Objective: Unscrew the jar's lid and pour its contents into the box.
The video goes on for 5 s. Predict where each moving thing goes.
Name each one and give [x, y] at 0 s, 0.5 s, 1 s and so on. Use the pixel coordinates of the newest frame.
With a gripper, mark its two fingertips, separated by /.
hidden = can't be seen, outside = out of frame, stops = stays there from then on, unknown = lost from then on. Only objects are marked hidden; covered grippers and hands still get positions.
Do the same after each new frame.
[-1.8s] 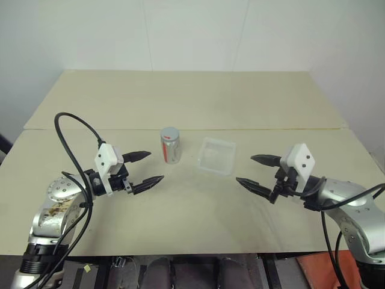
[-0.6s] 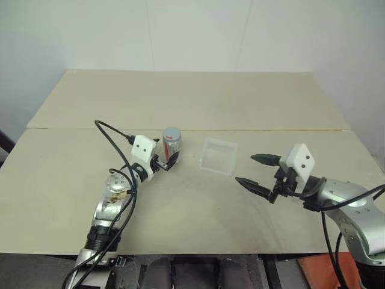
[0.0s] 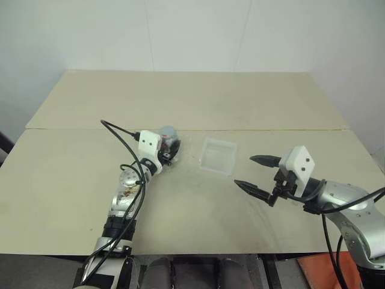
silver jar with red stripe: [170, 146] [173, 148] [184, 160] [196, 172] [196, 176] [196, 181] [191, 175] [189, 172] [189, 172] [186, 173] [185, 172]
gray lid with red arrow: [168, 132] [171, 133] [183, 146] [196, 158] [196, 164] [196, 169] [191, 163] [189, 159] [189, 159] [186, 160] [184, 160]
left gripper: [164, 135]/[180, 140] [168, 136]/[185, 145] [184, 148]/[195, 161] [201, 161]/[205, 177] [202, 165]/[204, 182] [203, 170]/[203, 188] [198, 164]/[200, 182] [197, 161]/[200, 178] [197, 161]/[200, 178] [194, 161]/[198, 177] [193, 161]/[197, 176]
right gripper: [249, 158]/[233, 180] [242, 138]/[225, 162] [218, 140]/[202, 164] [194, 142]/[180, 167] [191, 149]/[182, 174] [186, 158]/[183, 184] [187, 148]/[182, 178] [186, 141]/[173, 166] [192, 143]/[177, 167] [210, 143]/[196, 166] [206, 141]/[191, 163]

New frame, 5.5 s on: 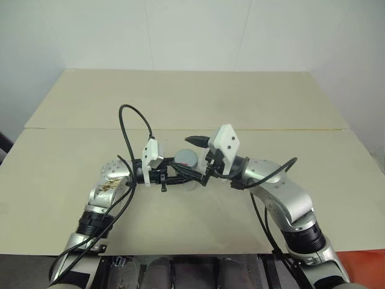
right gripper: [184, 139]/[168, 163] [201, 138]/[185, 160] [220, 136]/[203, 156] [207, 139]/[192, 161] [188, 141]/[175, 166] [185, 140]/[171, 165] [196, 144]/[183, 169] [201, 144]/[188, 169] [198, 143]/[184, 169] [186, 140]/[171, 163] [190, 142]/[175, 166]

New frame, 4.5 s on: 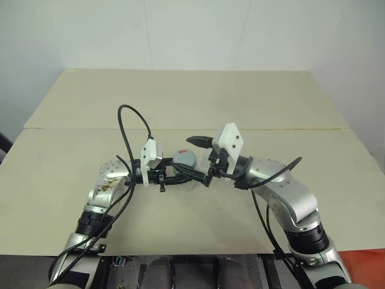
right gripper: [186, 140]/[171, 163] [190, 142]/[175, 166] [198, 144]/[184, 168] [209, 145]/[195, 168] [199, 144]/[184, 168] [182, 143]/[169, 168] [180, 143]/[166, 167] [178, 145]/[166, 165] [177, 146]/[168, 165] [177, 147]/[169, 167] [178, 150]/[170, 169]

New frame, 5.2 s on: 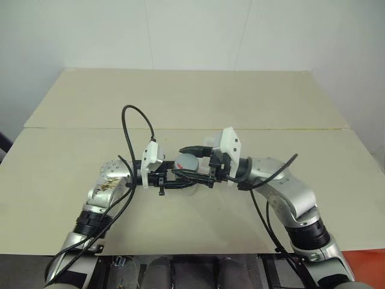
silver jar with red stripe: [187, 176] [182, 176] [181, 176] [181, 176] [180, 175] [180, 175] [180, 175] [182, 175] [178, 178] [173, 180] [172, 153]
gray lid with red arrow: [186, 163] [181, 164] [180, 164] [180, 164] [180, 163] [180, 161] [180, 161] [181, 162] [189, 154] [198, 143] [253, 130]
left gripper: [195, 166]/[197, 182] [189, 166]/[192, 182] [189, 166]/[192, 182] [189, 166]/[192, 182] [189, 164]/[192, 181] [188, 163]/[192, 179] [188, 163]/[192, 179] [190, 164]/[194, 181] [186, 168]/[189, 184] [180, 170]/[183, 186] [178, 143]/[185, 157]
right gripper: [179, 151]/[171, 170] [182, 149]/[171, 175] [180, 148]/[170, 173] [179, 146]/[168, 171] [179, 146]/[168, 171] [177, 149]/[168, 168] [176, 149]/[168, 168] [177, 151]/[171, 170] [185, 141]/[178, 162] [195, 129]/[188, 150] [256, 120]/[239, 129]

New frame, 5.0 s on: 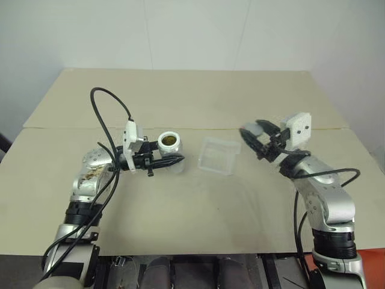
silver jar with red stripe: [172, 153] [177, 142] [183, 126] [211, 102] [230, 116] [212, 105] [186, 119] [177, 143] [178, 148] stops
gray lid with red arrow: [253, 130] [265, 155] [264, 157] [271, 158] [272, 158] [271, 158] [270, 158] stops
small brown pellet: hidden hidden hidden hidden [217, 164] [212, 165] stops
left gripper: [178, 143]/[185, 157] [182, 131]/[192, 146] [188, 119]/[197, 134] [216, 100]/[224, 95] [240, 121]/[244, 118] [221, 106]/[226, 101] [183, 113]/[197, 122] [174, 134]/[190, 141] [172, 137]/[189, 146] [167, 143]/[187, 157] [153, 156]/[162, 181]
right gripper: [256, 120]/[239, 129] [268, 146]/[254, 150] [269, 144]/[250, 155] [256, 144]/[242, 161] [253, 141]/[239, 158] [251, 141]/[236, 157] [247, 138]/[232, 155] [244, 142]/[231, 160] [244, 143]/[232, 161] [244, 144]/[231, 163] [244, 149]/[232, 169]

